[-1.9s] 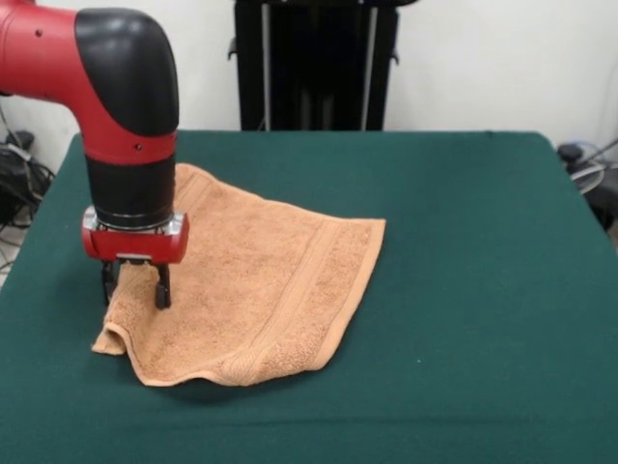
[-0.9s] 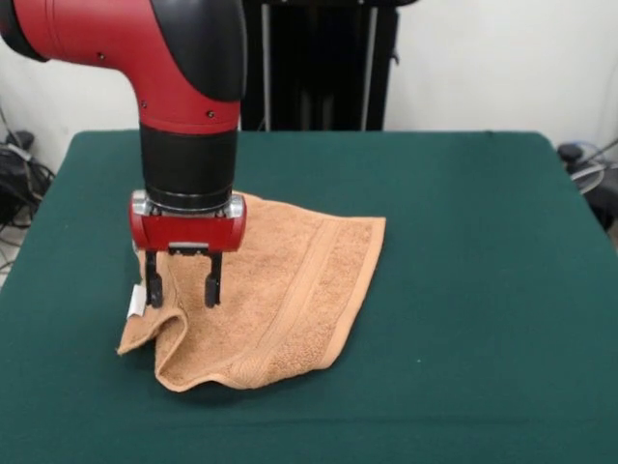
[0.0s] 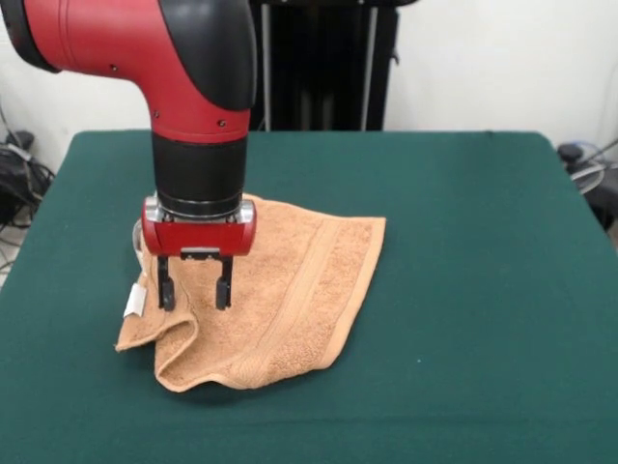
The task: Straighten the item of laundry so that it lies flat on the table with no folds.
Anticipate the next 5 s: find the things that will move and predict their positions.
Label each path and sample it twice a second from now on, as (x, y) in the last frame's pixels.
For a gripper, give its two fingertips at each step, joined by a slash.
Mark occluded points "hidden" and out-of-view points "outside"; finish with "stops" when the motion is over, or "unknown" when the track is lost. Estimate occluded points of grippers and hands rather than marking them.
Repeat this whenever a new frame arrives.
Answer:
gripper: (219, 307)/(179, 309) (184, 327)/(144, 328) (157, 356)/(117, 357) (157, 357)/(117, 358) (154, 361)/(114, 363) (153, 360)/(114, 363) (153, 360)/(113, 363) (157, 355)/(117, 359) (172, 336)/(132, 341) (173, 333)/(132, 338) (170, 329)/(129, 333)

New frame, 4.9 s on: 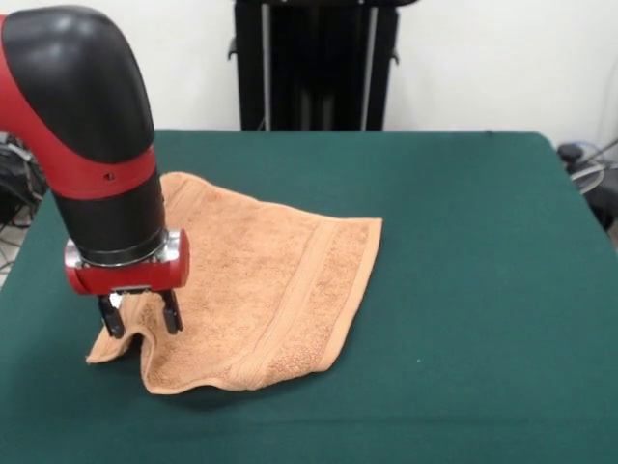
gripper: (172, 331)/(131, 336) (158, 288)/(114, 293) (122, 274)/(74, 278) (65, 312)/(13, 314) (106, 338)/(64, 341) (142, 340)/(104, 344) (144, 344)/(106, 347) (152, 334)/(113, 338) (164, 322)/(124, 326) (179, 318)/(138, 322) (188, 297)/(148, 301)

